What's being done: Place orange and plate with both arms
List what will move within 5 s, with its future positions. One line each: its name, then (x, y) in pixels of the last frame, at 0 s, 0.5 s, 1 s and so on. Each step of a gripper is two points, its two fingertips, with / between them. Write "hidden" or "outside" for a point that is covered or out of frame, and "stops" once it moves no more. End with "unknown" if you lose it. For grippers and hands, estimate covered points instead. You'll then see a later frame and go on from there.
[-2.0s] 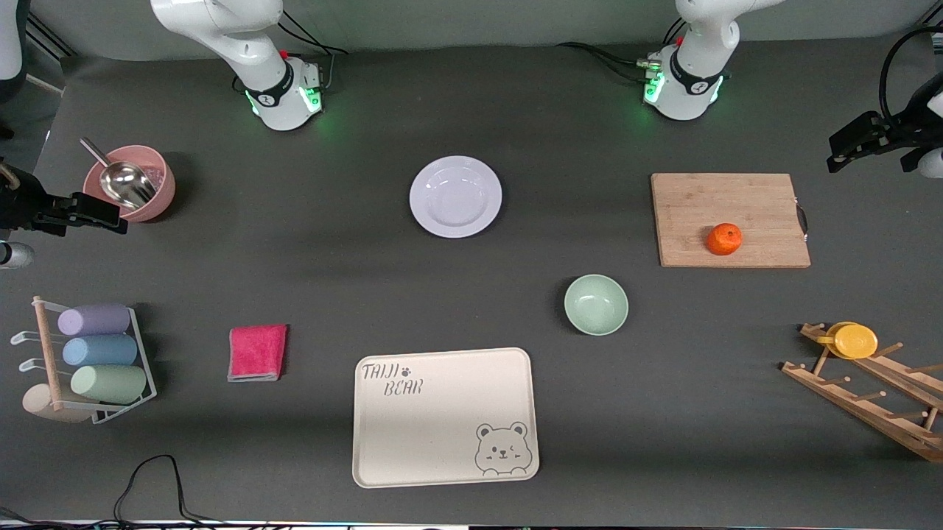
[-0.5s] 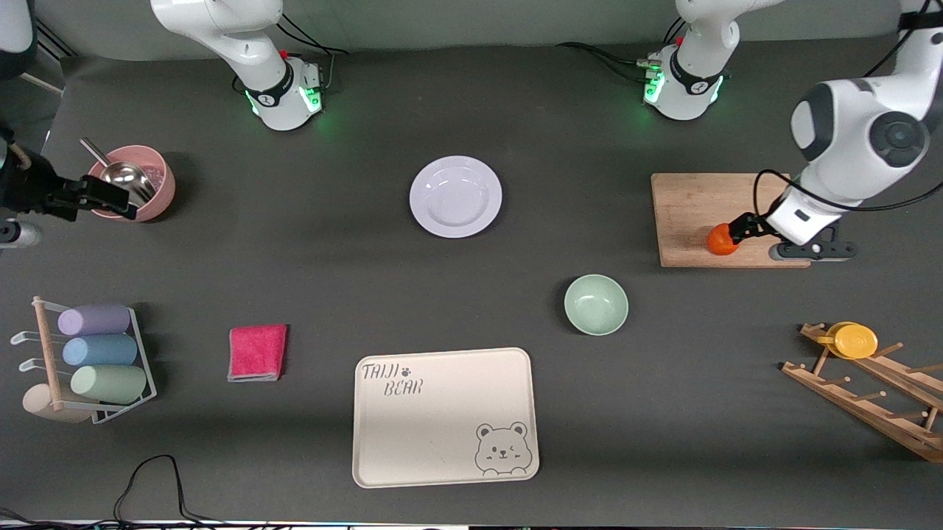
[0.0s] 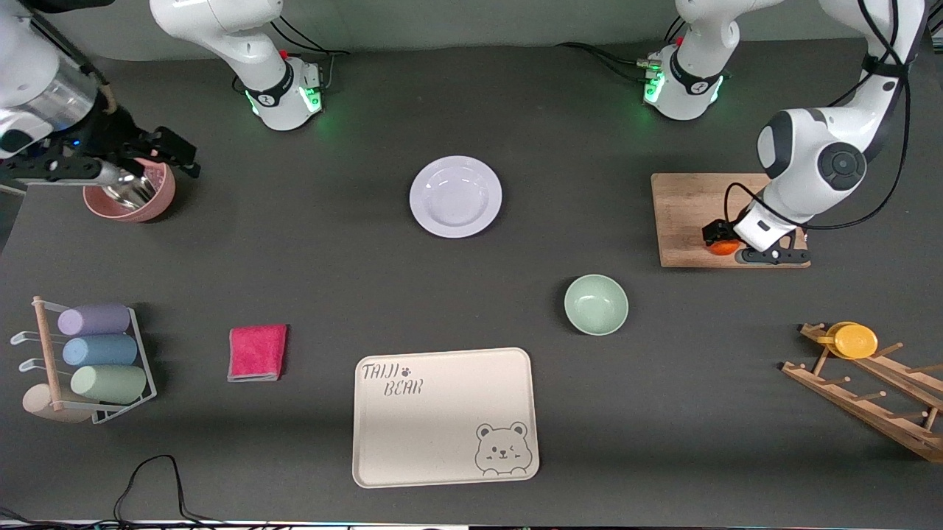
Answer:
orange: (723, 239) (723, 239) (725, 237) (704, 221) (649, 190) (558, 160) (501, 159) hidden hidden hidden hidden
robot's left gripper: (710, 242)/(749, 243) (705, 244)/(742, 244) (707, 243)/(734, 243) (718, 232)/(748, 233) (678, 195)/(713, 195) (540, 166)/(572, 159) (463, 174)/(491, 162) (444, 200)/(467, 187) (444, 211)/(466, 198) (441, 218)/(472, 200) (486, 248)/(526, 234)
robot's right gripper: (144, 174)/(195, 174) (188, 157)/(238, 157) (210, 140)/(256, 137) (228, 147)/(261, 137) (272, 158)/(291, 141) (300, 170)/(306, 150) (322, 189)/(324, 170) (328, 196)/(330, 179) (332, 197)/(333, 181) (337, 197)/(338, 184) (339, 195)/(340, 186)

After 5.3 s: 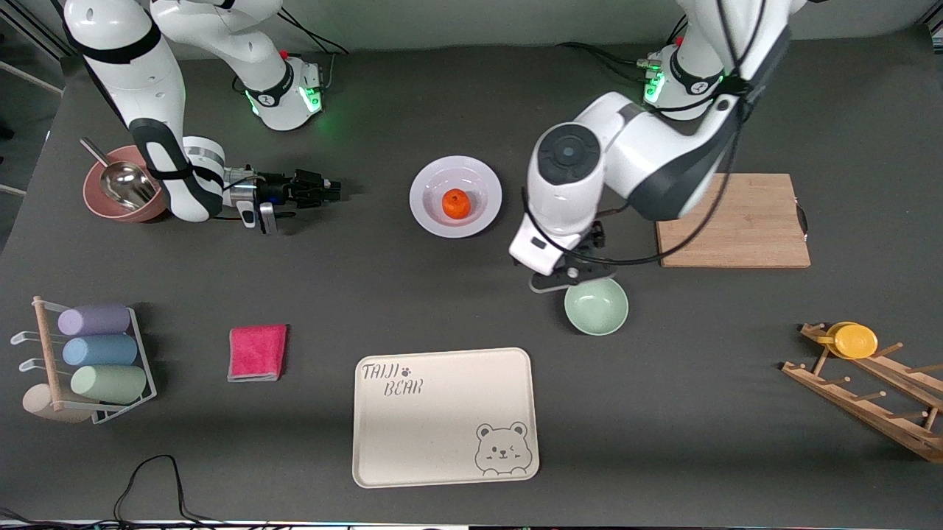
orange: (457, 203) (457, 203) (457, 203) (457, 203) (457, 203) (458, 205) (447, 206) (449, 248) (448, 333) (449, 369) (449, 390)
lavender plate: (455, 196) (455, 196) (455, 196) (455, 196) (456, 196) (458, 197) (447, 197) (449, 241) (448, 323) (449, 358) (449, 379)
robot's left gripper: (533, 264)/(581, 254) (637, 264)/(693, 264) (795, 226)/(863, 228) (855, 190)/(928, 195) (848, 171)/(921, 176) (847, 178)/(919, 183) (843, 180)/(914, 185) (839, 183)/(908, 182) (836, 184)/(904, 182) stops
robot's right gripper: (340, 195)/(341, 186) (353, 203)/(354, 194) (382, 207)/(384, 198) (405, 210)/(407, 200) (418, 208)/(420, 200) (421, 206)/(421, 205) (407, 207)/(407, 206) (404, 241)/(404, 241) (402, 333)/(402, 332) (401, 383)/(401, 383) (405, 387)/(405, 387)

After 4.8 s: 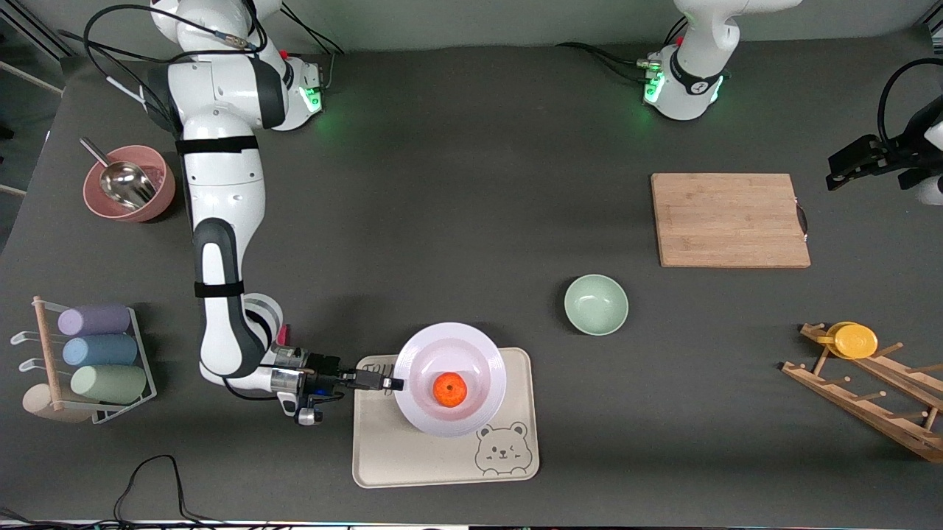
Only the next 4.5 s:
robot's right gripper: (404, 386)/(404, 386) (406, 387)/(406, 387) (405, 388)/(406, 386) (399, 388)/(402, 385) (361, 386)/(371, 381) (254, 368)/(279, 353) (139, 313)/(181, 298) (104, 262)/(155, 251) (97, 250)/(150, 242) unknown

